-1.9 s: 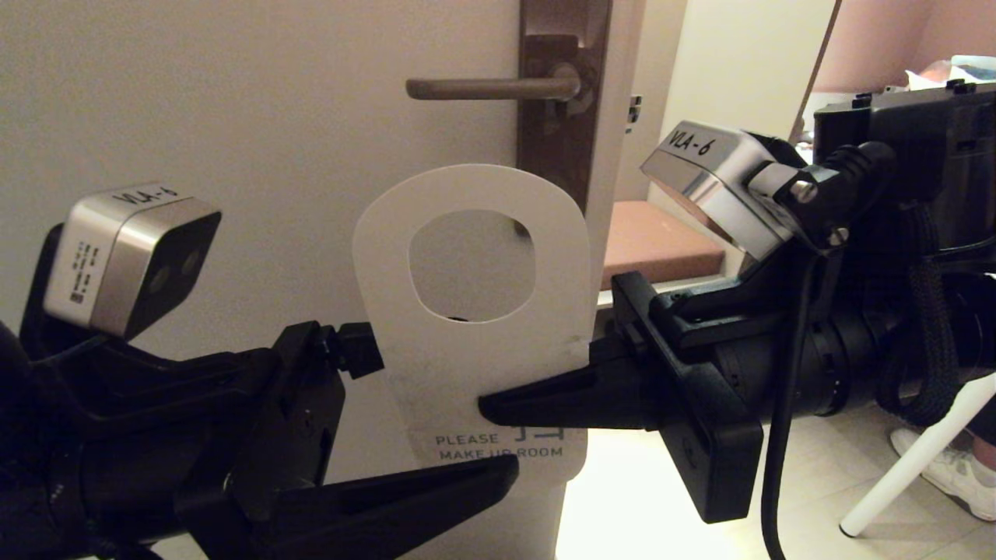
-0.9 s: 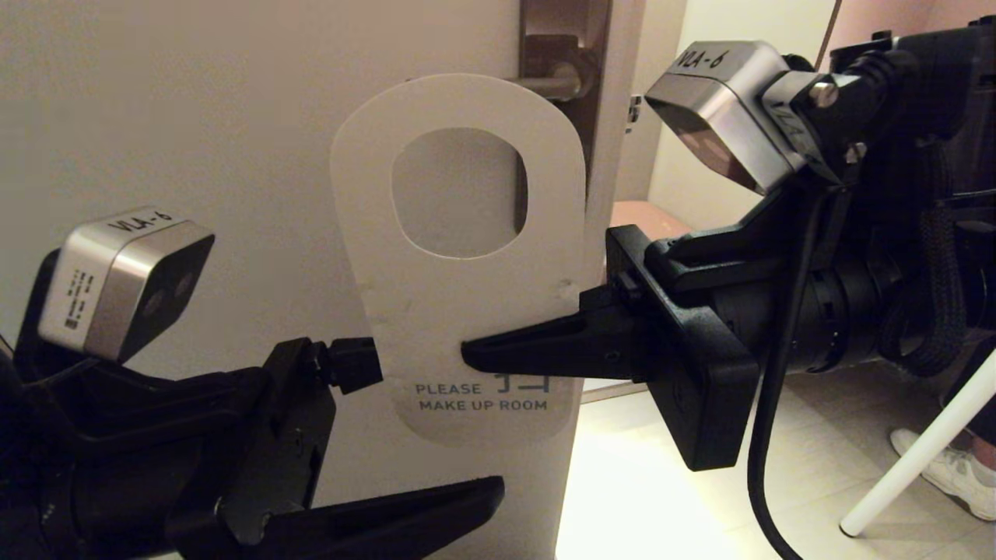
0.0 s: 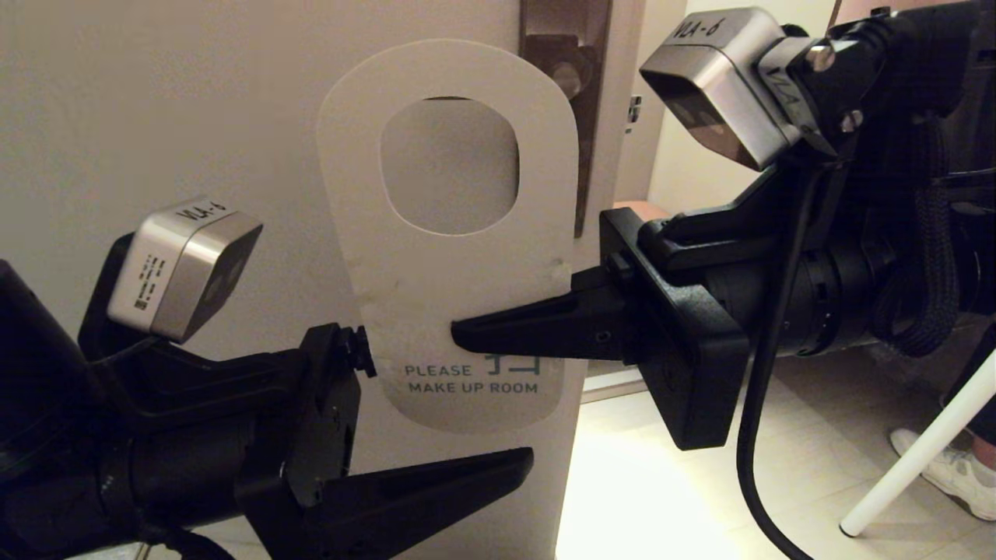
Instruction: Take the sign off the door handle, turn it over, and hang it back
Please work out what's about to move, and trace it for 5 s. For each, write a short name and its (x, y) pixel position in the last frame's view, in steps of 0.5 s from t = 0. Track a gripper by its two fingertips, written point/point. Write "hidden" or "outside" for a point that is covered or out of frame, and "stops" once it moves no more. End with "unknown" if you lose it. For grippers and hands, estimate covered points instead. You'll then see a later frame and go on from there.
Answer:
door hanger sign: (451, 229) (443, 243) (438, 235) (428, 232) (422, 246) (423, 254) (423, 262) (413, 263) (382, 275) (329, 262) (282, 251)
robot's left gripper: (476, 336)/(532, 461) (480, 338)/(537, 463) (486, 345)/(544, 479) (492, 349)/(552, 486) (501, 367)/(534, 444) (513, 399)/(515, 403) (513, 401)/(515, 405) (511, 399)/(512, 403) (478, 403)/(480, 407) (436, 381)/(437, 384) (409, 369)/(410, 372)
robot's right gripper: (445, 323)/(446, 319) (440, 339)/(440, 335) (434, 327)/(434, 323) (425, 332)/(425, 328) (420, 344)/(421, 340) (420, 349)/(421, 345) (419, 361)/(423, 344) (409, 408)/(433, 305) (476, 380)/(496, 273) (575, 352)/(590, 255) (695, 340)/(712, 276)

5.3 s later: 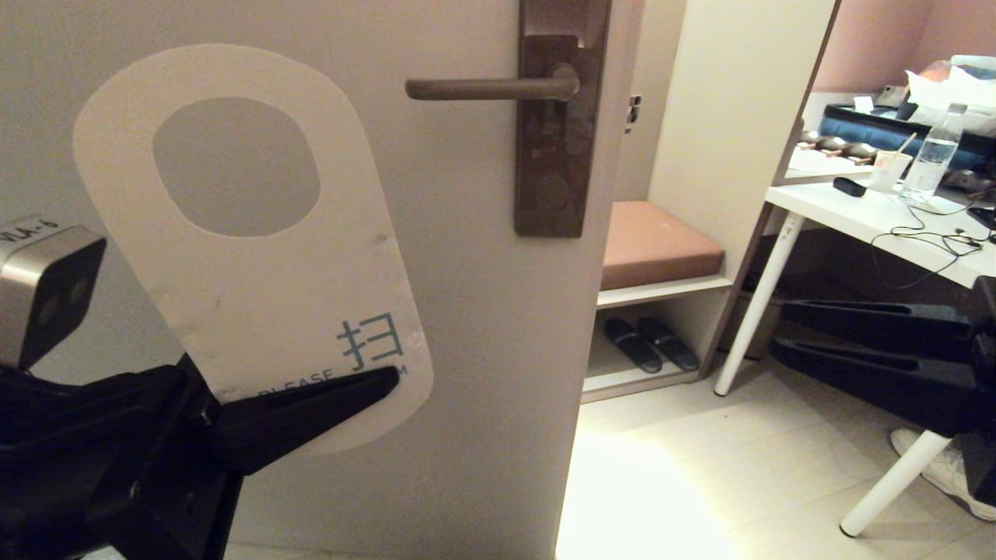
door hanger sign: (254, 246) (236, 265) (219, 283) (202, 294) (197, 294) (196, 294) (192, 282) (188, 267) (189, 260) (199, 263) (202, 259)
robot's left gripper: (392, 372)/(393, 375) (378, 373)/(379, 376) (370, 399)/(371, 403) (358, 416)/(358, 420) (357, 417)/(357, 420) (357, 416)/(357, 420) (349, 405)/(349, 408) (346, 389)/(347, 392) (346, 376)/(347, 379) stops
robot's right gripper: (773, 332)/(783, 304) (901, 362)/(903, 360) (973, 409)/(975, 408) outside outside (990, 523)/(992, 522) outside outside outside outside outside

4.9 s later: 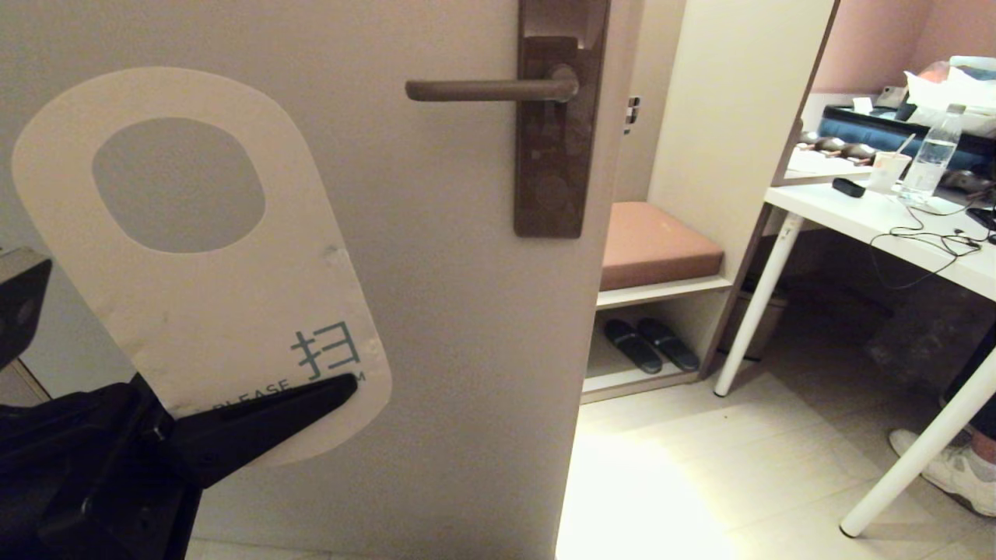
door hanger sign: (202, 264) (198, 225) (250, 235) (276, 243) (307, 210) (331, 194) (341, 183) (333, 166) (328, 146) (344, 139) (364, 141)
robot's left gripper: (350, 378)/(350, 381) (337, 333)/(339, 336) (353, 313)/(354, 315) (349, 324)/(351, 325) (360, 277)/(362, 278) (376, 279)/(379, 279) (380, 250)/(382, 251) (363, 231)/(366, 231) (361, 209)/(363, 210) (370, 205)/(373, 206) (393, 207)/(395, 208)

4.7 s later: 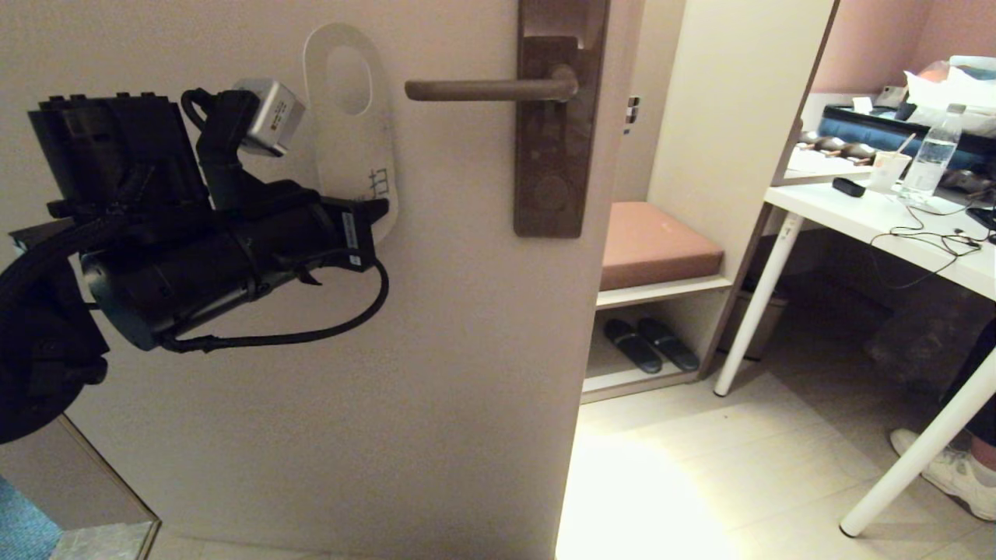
door hanger sign: (352, 138) (369, 142) (379, 147) (385, 153) (394, 156) (414, 157) (432, 156) (454, 148) (478, 140) (502, 145) (514, 150)
robot's left gripper: (379, 205)/(382, 205) (394, 208)/(397, 209) (399, 210)/(402, 211) (404, 215)/(407, 215) (410, 218)/(413, 218) (424, 217)/(427, 217) (444, 222)/(447, 223) (462, 203)/(465, 204) (486, 213)/(489, 213) (503, 213)/(506, 214) (528, 218)/(531, 218)

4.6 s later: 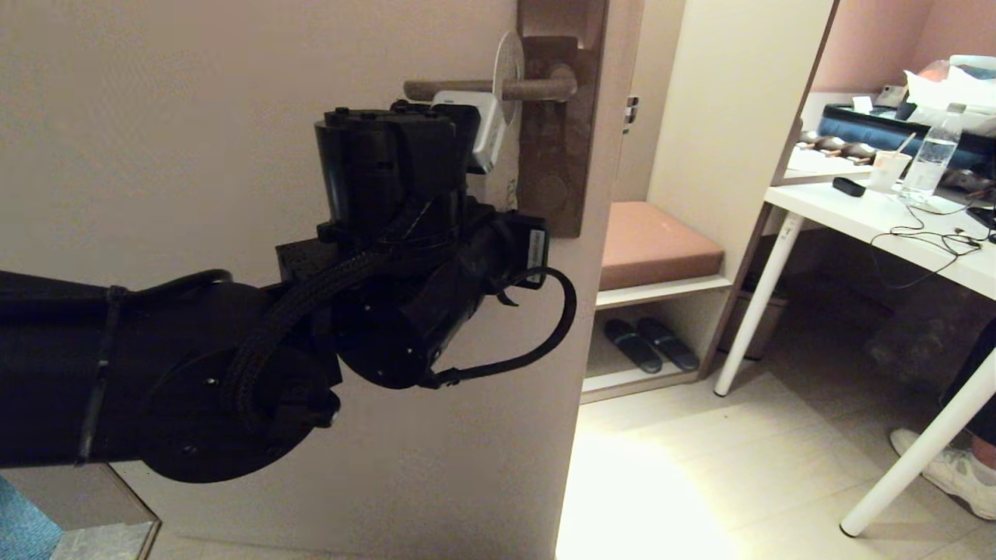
door hanger sign: (507, 146) (516, 151) (524, 156) stops
robot's left gripper: (508, 213)/(511, 214) (531, 217)/(534, 218) (539, 221)/(543, 222) (543, 226)/(546, 227) (552, 233)/(555, 233) (525, 219)/(589, 229) (519, 217)/(613, 233) (491, 227)/(599, 248) (463, 226)/(579, 248) (460, 233)/(562, 254) (499, 244)/(501, 244)

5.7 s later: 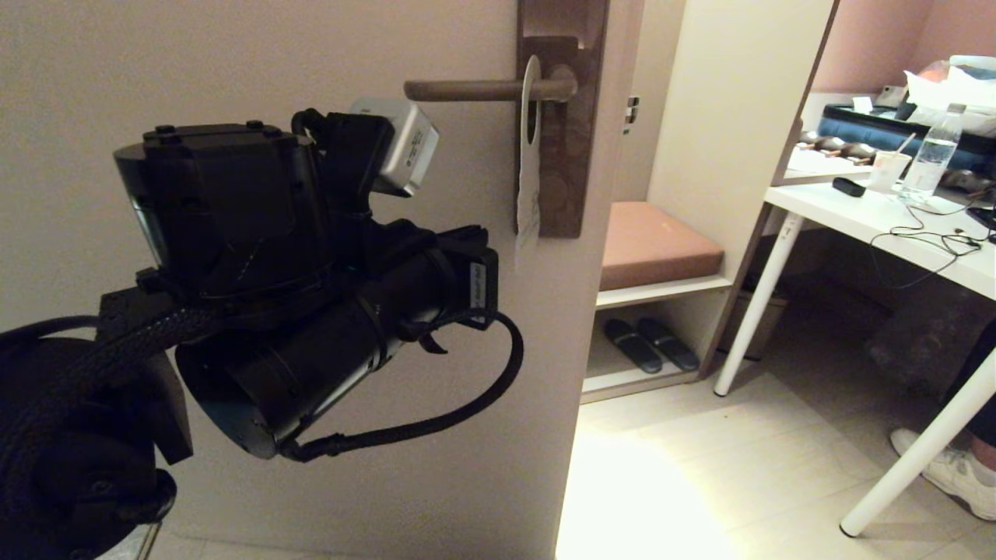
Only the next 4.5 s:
door hanger sign: (528, 162) (529, 162) (530, 162) (540, 161) (552, 159) (560, 158) stops
robot's left gripper: (478, 234)/(480, 234) (471, 215)/(473, 215) (510, 194)/(512, 195) (542, 180)/(545, 180) (590, 188)/(593, 188) (597, 167)/(599, 167) (574, 131)/(577, 131) (576, 137)/(579, 137) (583, 152)/(585, 152) (582, 162)/(584, 163)

